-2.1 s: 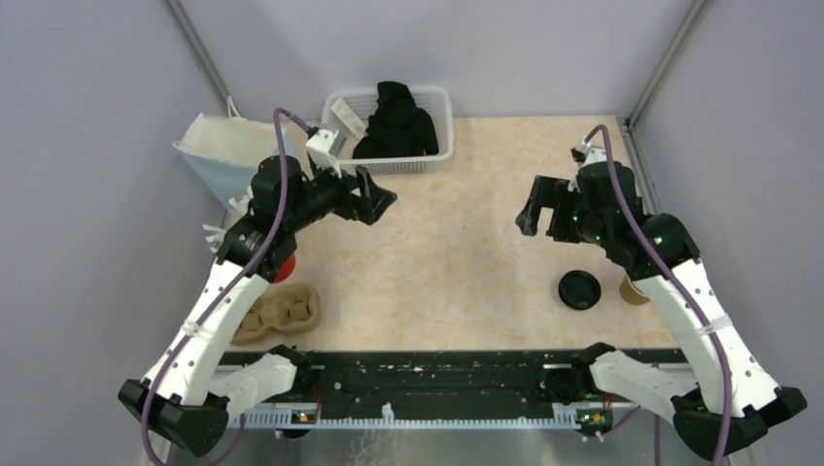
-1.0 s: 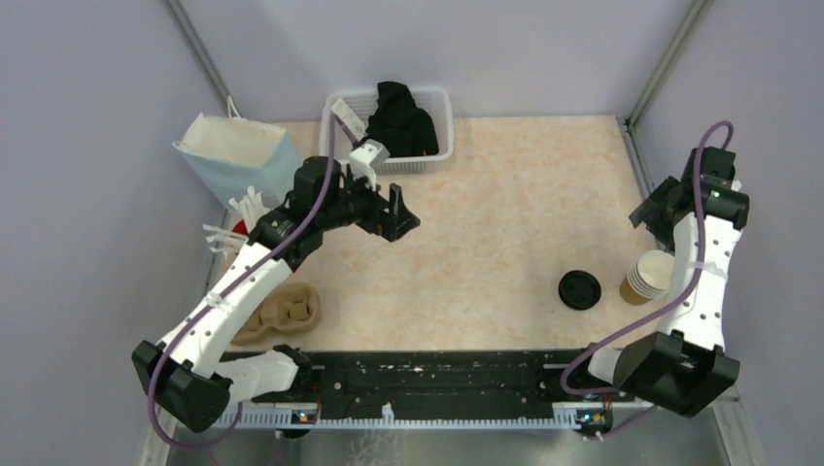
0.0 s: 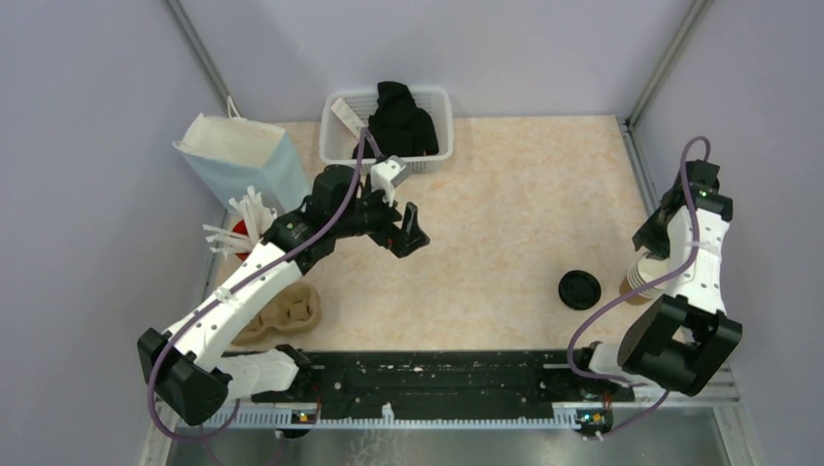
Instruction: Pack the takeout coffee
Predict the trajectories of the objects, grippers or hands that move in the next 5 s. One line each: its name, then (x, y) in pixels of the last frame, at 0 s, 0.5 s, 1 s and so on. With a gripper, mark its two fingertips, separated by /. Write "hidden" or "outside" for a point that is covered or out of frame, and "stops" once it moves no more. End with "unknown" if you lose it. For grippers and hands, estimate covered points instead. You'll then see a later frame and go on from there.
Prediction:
brown paper cup: (650, 274) (651, 273) (650, 275) (654, 254) (594, 213) (476, 265) stops
black cup lid: (579, 290) (579, 290) (579, 290) (579, 290) (579, 290) (579, 290) (579, 290) (579, 290) (579, 290) (579, 290) (545, 260)
robot's left gripper: (403, 218)/(428, 239) (404, 219)/(430, 240) (408, 221)/(433, 244) (413, 220)/(437, 245) (408, 203)/(437, 225) (363, 214)/(398, 224) (367, 219)/(403, 227) (388, 219)/(422, 231) stops
robot's right gripper: (640, 251)/(648, 256) (644, 254)/(645, 254) (651, 257)/(652, 257) (666, 240)/(666, 240) (563, 192)/(563, 192) (458, 266)/(458, 266) (485, 245)/(509, 241) (553, 276)/(572, 281) (557, 282)/(564, 283) (562, 283)/(564, 283) (566, 278)/(566, 278)

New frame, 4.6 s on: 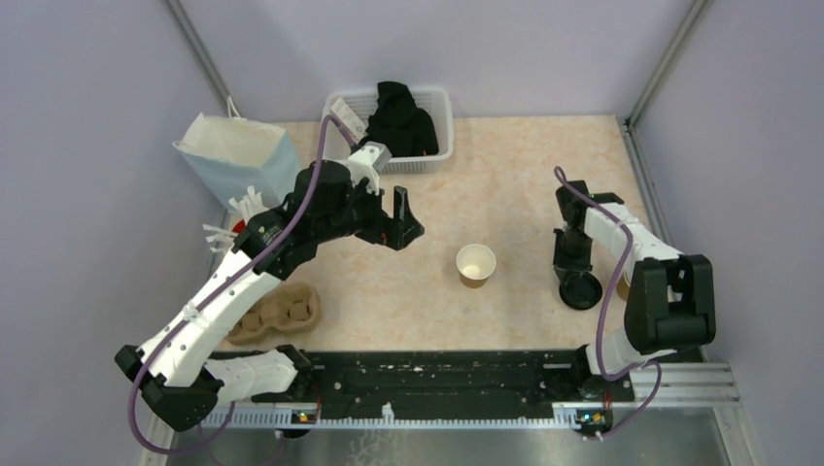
black cup lid: (579, 290) (536, 252) (493, 215) (468, 205) (464, 205) (465, 215) (474, 249) (487, 322) stops
robot's left gripper: (389, 216)/(422, 229) (389, 213)/(423, 226) (417, 205)/(446, 208) (436, 223)/(458, 206) (445, 222)/(457, 197) (447, 217)/(455, 191) (438, 220)/(448, 194) (414, 248)/(434, 231) (406, 276)/(430, 261) stops
robot's right gripper: (563, 283)/(564, 283) (567, 268)/(567, 269) (508, 202)/(508, 202) (466, 199)/(466, 200) (468, 198)/(468, 198) (468, 198)/(468, 198) (462, 199)/(462, 199) (485, 242)/(500, 246) (474, 325)/(509, 313) (467, 326)/(501, 311) (467, 323)/(499, 310)

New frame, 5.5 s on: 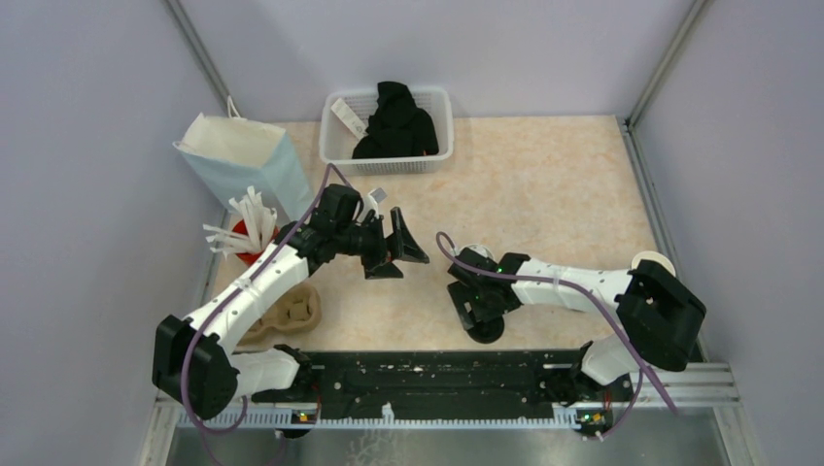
black cup lid: (485, 324) (485, 324) (493, 317) (486, 277) (479, 258) stops
robot's left gripper: (404, 274)/(428, 260) (404, 274)/(428, 260) (404, 274)/(428, 259) (405, 263)/(430, 252) (409, 254)/(435, 245) (404, 252)/(430, 243) (404, 252)/(430, 243) (404, 252)/(430, 243) (437, 259)/(457, 248) (450, 269)/(465, 260) (452, 269)/(462, 263)
robot's right gripper: (468, 324)/(498, 311) (469, 327)/(499, 314) (481, 326)/(511, 316) (477, 260)/(509, 253) (463, 257)/(493, 245) (461, 260)/(492, 249) (461, 263)/(492, 251) (457, 263)/(491, 249) (490, 242)/(516, 247) (489, 254)/(499, 261) (488, 252)/(494, 259)

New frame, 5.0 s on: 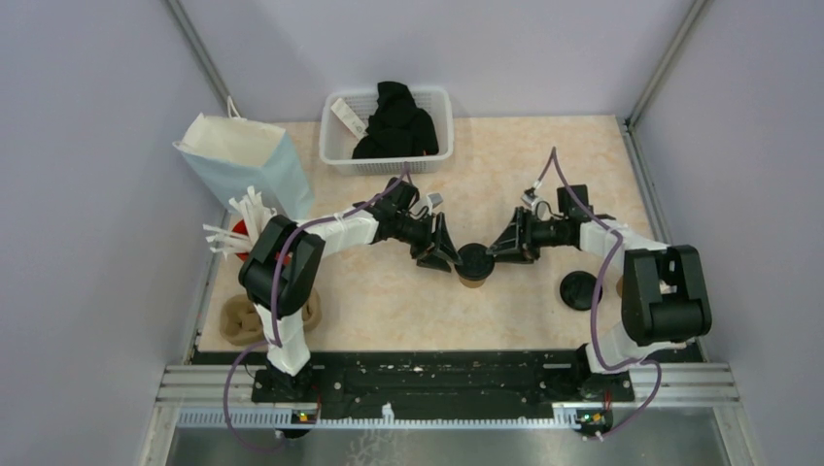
robot's left gripper: (452, 269)/(462, 263) (453, 269)/(462, 263) (453, 268)/(462, 262) (454, 268)/(463, 262) (454, 267)/(463, 262) (453, 268)/(463, 262) (449, 254)/(470, 244) (457, 244)/(474, 239) (457, 250)/(471, 245) (453, 254)/(464, 247) (449, 253)/(464, 245)
robot's right gripper: (487, 252)/(494, 258) (490, 253)/(498, 265) (499, 254)/(505, 264) (494, 259)/(500, 268) (492, 258)/(500, 268) (493, 257)/(502, 267) (495, 246)/(510, 258) (473, 272)/(488, 285) stops

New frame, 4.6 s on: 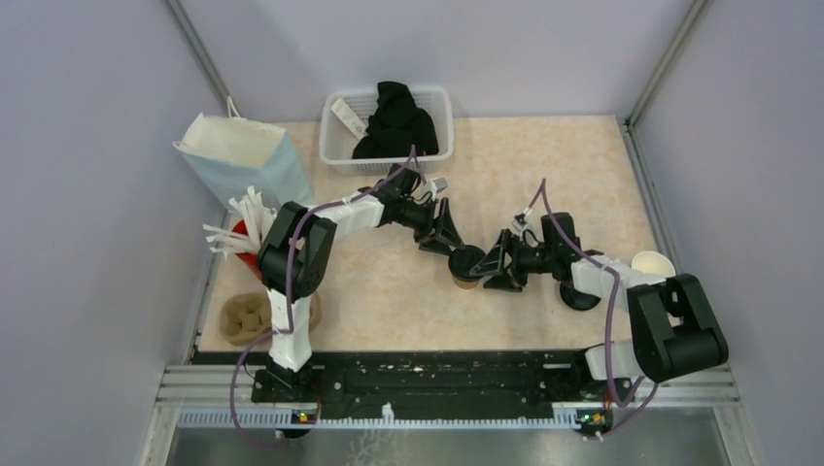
brown paper cup: (467, 268) (467, 268) (467, 268) (467, 268) (482, 255) (497, 242) (512, 229) (524, 219) (530, 214) stops
black cup lid: (467, 263) (467, 263) (467, 263) (467, 263) (483, 249) (498, 236) (513, 222) (525, 212) (532, 207) stops
robot's left gripper: (453, 253)/(464, 247) (447, 257)/(461, 249) (436, 250)/(459, 242) (403, 244)/(428, 242) (400, 254)/(426, 250) (400, 254)/(426, 250) (404, 249)/(430, 245) (411, 237)/(438, 236) (414, 224)/(440, 230) (422, 242)/(447, 260) (421, 241)/(446, 260)
robot's right gripper: (471, 273)/(483, 285) (471, 271)/(485, 283) (472, 255)/(498, 263) (459, 265)/(493, 253) (455, 269)/(490, 254) (458, 266)/(489, 252) (505, 219)/(538, 216) (516, 194)/(555, 192) (630, 225)/(654, 242) (629, 260)/(636, 265) (635, 262)/(638, 265)

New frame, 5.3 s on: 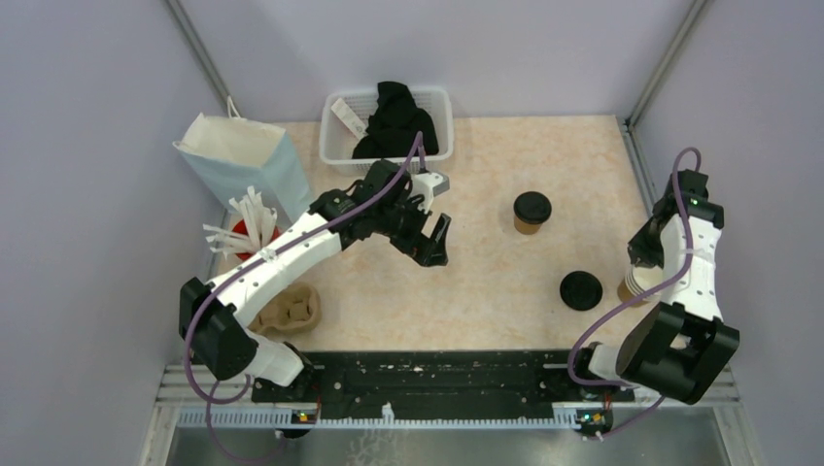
brown paper cup: (646, 278) (644, 273) (642, 268) (641, 265) (645, 260) (608, 261) (519, 268) (496, 276) (487, 281) stops
stack of paper cups: (641, 283) (639, 278) (636, 272) stops
robot's left gripper: (421, 242)/(446, 261) (420, 243)/(445, 262) (422, 244)/(447, 264) (422, 244)/(446, 264) (420, 242)/(446, 262) (424, 236)/(450, 255) (406, 217)/(437, 231) (375, 227)/(409, 240) (382, 223)/(415, 236) (401, 220)/(432, 234) (401, 220)/(432, 235)
robot's right gripper: (636, 263)/(638, 265) (644, 258)/(644, 258) (639, 252)/(639, 253) (634, 246)/(635, 246) (633, 242)/(633, 242) (655, 213)/(656, 213) (502, 251)/(503, 251) (462, 287)/(478, 279) (556, 258)/(583, 267) (555, 284)/(567, 288) (560, 284)/(565, 286)

